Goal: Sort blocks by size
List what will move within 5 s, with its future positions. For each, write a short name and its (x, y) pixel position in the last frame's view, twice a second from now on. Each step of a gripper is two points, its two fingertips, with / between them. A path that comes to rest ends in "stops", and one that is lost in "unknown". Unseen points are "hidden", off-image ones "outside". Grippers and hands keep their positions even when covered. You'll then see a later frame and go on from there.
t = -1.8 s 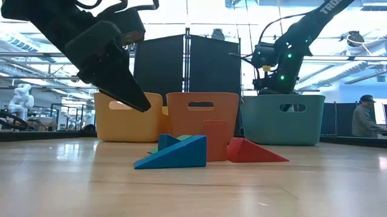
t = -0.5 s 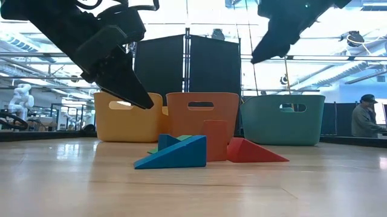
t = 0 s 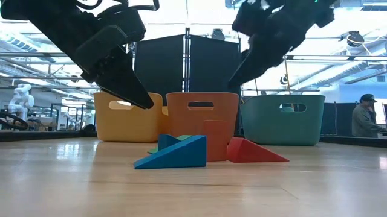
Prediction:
green wedge block: (176, 145) (176, 145) (174, 145) (174, 145) hidden (237, 96) (268, 63) (278, 73) (281, 86) hidden hidden
blue wedge block: (173, 146) (173, 146) (165, 146) (165, 146) (183, 146) stops
robot's left gripper: (147, 107)/(151, 107) (148, 107)/(152, 106) (149, 106)/(153, 104) (149, 106)/(153, 105) (148, 107)/(152, 105) (147, 106)/(150, 105) (147, 106)/(150, 105) (148, 105)/(152, 104) (148, 105)/(151, 104) (149, 104)/(154, 103) (152, 103)/(157, 101)
robot's right gripper: (233, 82)/(229, 86) (212, 127)/(207, 125) (191, 148)/(183, 143) (189, 156)/(181, 151) (211, 135)/(204, 133) (250, 98)/(241, 98) (276, 59)/(270, 62) (282, 70)/(278, 72) (287, 89)/(285, 91) (295, 114)/(293, 115) (289, 134)/(288, 135)

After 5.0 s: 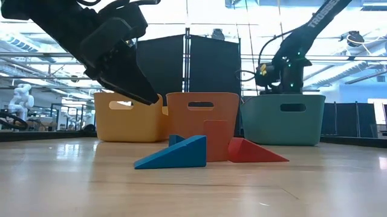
orange-red rectangular block: (215, 140) (215, 140) (215, 140) (215, 140) (215, 140) (215, 140) (215, 140) (215, 140) (209, 137) (223, 112) (243, 82)
red wedge block: (252, 152) (252, 152) (252, 152) (252, 152) (252, 152) (252, 152) (252, 152) (252, 152) (251, 152) (255, 152) (260, 152)
robot's right gripper: (289, 134)/(288, 135) (288, 136)/(287, 137) (282, 112)/(282, 114) (278, 80)/(276, 84) (269, 59)/(262, 67) (256, 65)/(240, 77) (239, 111)/(219, 117) (219, 130)/(204, 132) (209, 129)/(207, 129) (230, 106)/(229, 106) (252, 49)/(251, 49)

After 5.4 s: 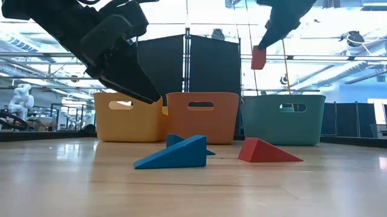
robot's right gripper: (259, 49)/(259, 49) (267, 78)/(268, 78) (276, 104)/(276, 104) (276, 121)/(276, 121) (274, 121)/(277, 121) (272, 104)/(275, 104) (260, 70)/(261, 72) (253, 58)/(251, 63) (238, 58)/(233, 65) (219, 95)/(213, 99) (193, 128)/(186, 128)

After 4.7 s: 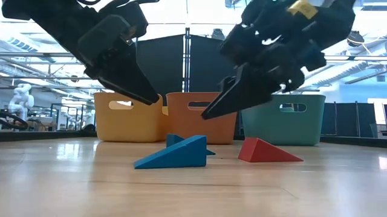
blue wedge block: (184, 146) (184, 146) (185, 145) (194, 129) (229, 74) (263, 45) (276, 74) hidden hidden hidden hidden
robot's right gripper: (210, 113)/(204, 115) (189, 144)/(182, 142) (185, 153)/(180, 151) (191, 138)/(187, 138) (230, 79)/(226, 81) (260, 46)/(259, 48) (282, 91)/(282, 91) (281, 116)/(282, 116) (279, 126)/(282, 126) (275, 107)/(277, 108) (276, 70)/(275, 73)

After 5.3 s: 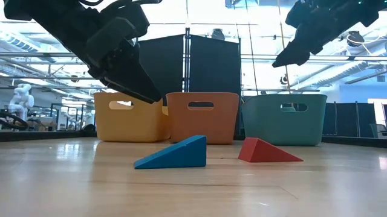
blue wedge block: (178, 155) (178, 155) (178, 155) (178, 155) (177, 155) (176, 155) (174, 154) (216, 91) (255, 55) (278, 44) hidden
robot's left gripper: (155, 101)/(160, 99) (155, 101)/(161, 98) (155, 101)/(161, 99) (155, 101)/(161, 99) (154, 101)/(159, 99) (154, 101)/(158, 98) (153, 102)/(157, 99) (152, 102)/(157, 99) (151, 102)/(156, 99) (153, 101)/(158, 97) (158, 96)/(164, 93)
robot's right gripper: (277, 60)/(273, 66) (267, 46)/(260, 54) (248, 52)/(237, 61) (238, 85)/(219, 94) (195, 128)/(182, 128) (190, 147)/(181, 144) (189, 160)/(184, 156) (224, 95)/(216, 97) (270, 54)/(265, 55) (289, 57)/(288, 56) (285, 83)/(287, 83)

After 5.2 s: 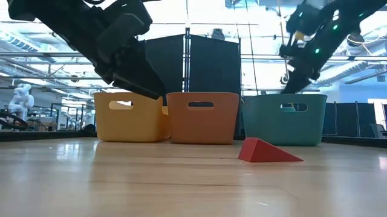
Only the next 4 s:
robot's right gripper: (284, 96)/(286, 96) (285, 115)/(288, 115) (279, 101)/(284, 102) (274, 45)/(274, 51) (275, 46)/(272, 53) (269, 53)/(263, 60) (273, 88)/(262, 93) (278, 146)/(256, 143) (264, 162)/(248, 157)

